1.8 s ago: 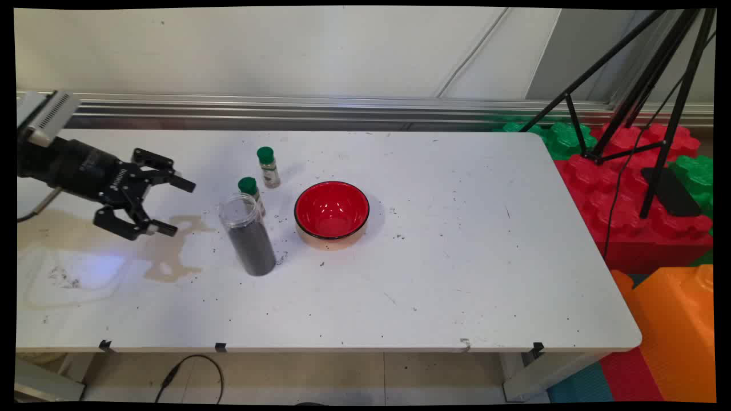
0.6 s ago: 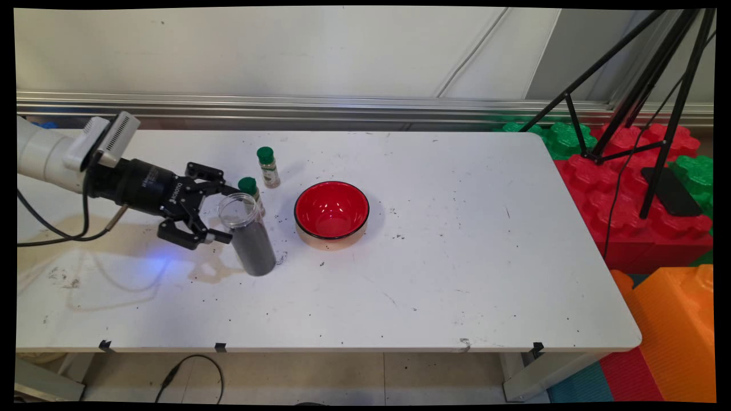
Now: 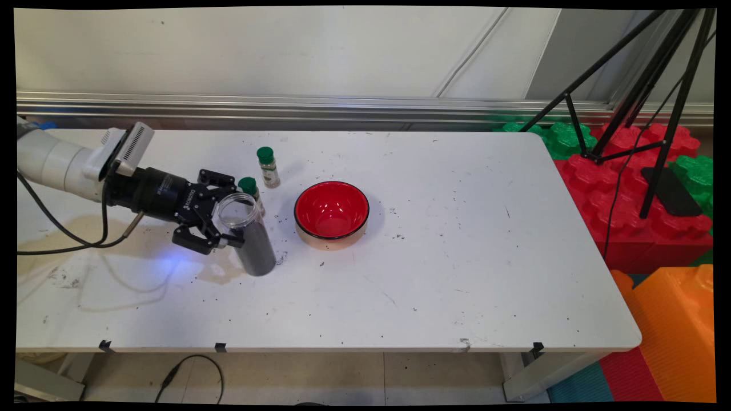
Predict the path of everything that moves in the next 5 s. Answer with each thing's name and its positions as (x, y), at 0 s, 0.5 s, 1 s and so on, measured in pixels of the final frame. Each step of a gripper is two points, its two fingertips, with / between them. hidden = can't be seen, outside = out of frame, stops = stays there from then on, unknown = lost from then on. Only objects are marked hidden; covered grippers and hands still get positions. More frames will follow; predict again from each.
clear bottle of dark grains: (248, 235) (248, 235) (248, 234) (249, 234) (252, 216) (255, 194) (265, 163) (280, 130) (294, 115) (306, 105) (311, 109)
black two-finger gripper: (242, 243)/(255, 200) (246, 245)/(258, 202) (253, 241)/(259, 209) (254, 239)/(260, 212) (257, 219)/(263, 194) (260, 195)/(266, 170) (272, 164)/(277, 140) (289, 131)/(291, 108) (303, 120)/(305, 94) (316, 113)/(318, 86) (322, 120)/(325, 93)

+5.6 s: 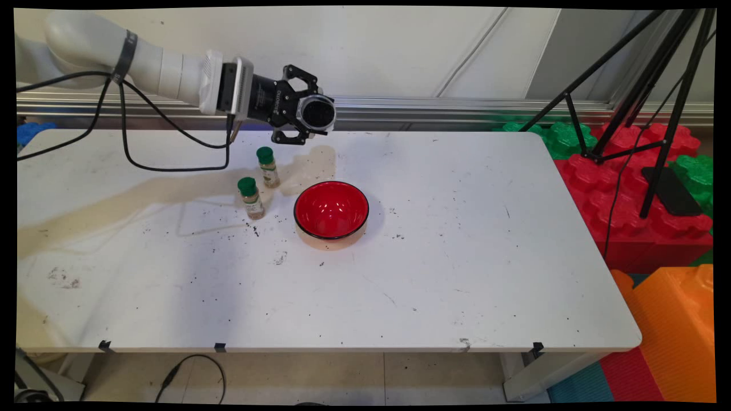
clear bottle of dark grains: (318, 113) (320, 119) (323, 124) (324, 129) (324, 132) (325, 132) (326, 131) (329, 129) (331, 127) stops
black two-finger gripper: (329, 129)/(333, 102) (331, 134)/(336, 108) (333, 139)/(339, 114) (333, 142)/(340, 119) (333, 143)/(341, 123) (334, 143)/(342, 125) (335, 140)/(343, 126) (338, 137)/(345, 126) (341, 135)/(347, 126) stops

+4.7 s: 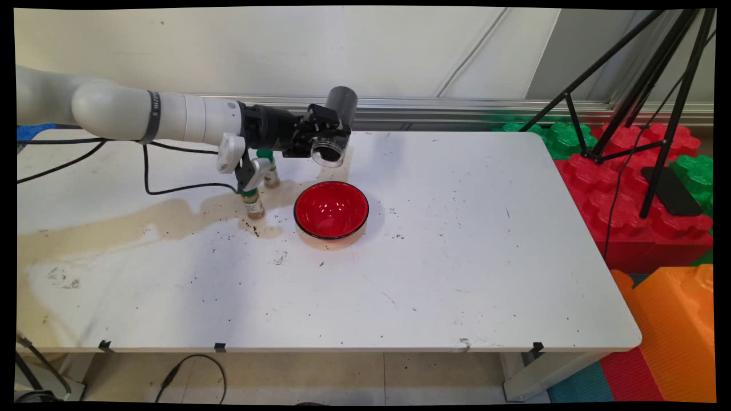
black two-finger gripper: (344, 134)/(349, 127) (344, 134)/(349, 129) (344, 135)/(349, 134) (344, 136)/(348, 138) (344, 138)/(348, 141) stops

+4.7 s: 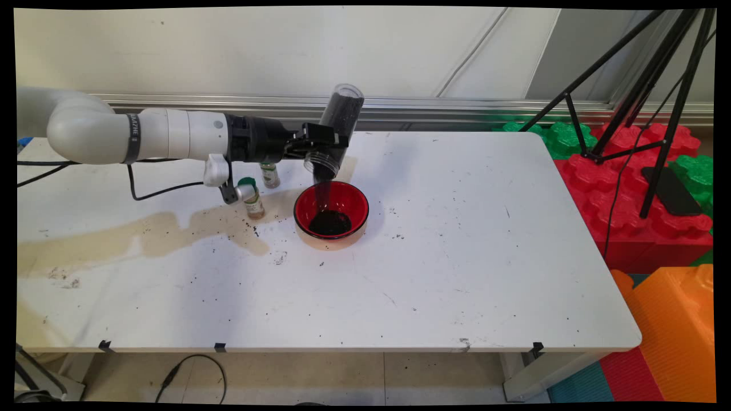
clear bottle of dark grains: (335, 132) (335, 133) (335, 134) (334, 134) (333, 135) (333, 136) (331, 136) (327, 136) (322, 135) (316, 134) (308, 134)
black two-finger gripper: (344, 136)/(348, 144) (344, 136)/(348, 144) (344, 137)/(348, 144) (343, 139)/(348, 142) (343, 142)/(348, 140) (342, 145)/(348, 136) (340, 148)/(348, 131) (337, 152)/(345, 125) (332, 153)/(340, 122) (326, 154)/(333, 118) (318, 153)/(324, 115)

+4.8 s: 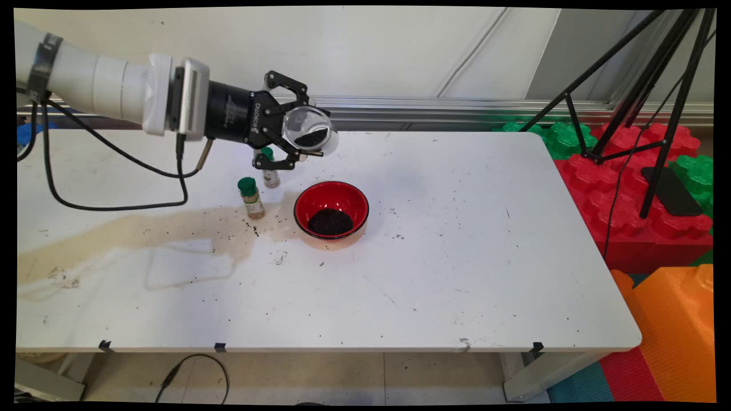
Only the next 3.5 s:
clear bottle of dark grains: (312, 132) (303, 137) (291, 147) (274, 166) (259, 185) (251, 200) (249, 214) (249, 225)
black two-finger gripper: (322, 153)/(329, 115) (313, 153)/(315, 115) (300, 159)/(300, 122) (282, 176)/(284, 140) (265, 192)/(269, 161) (255, 207)/(261, 177) (254, 221)/(261, 191) (254, 231)/(261, 203)

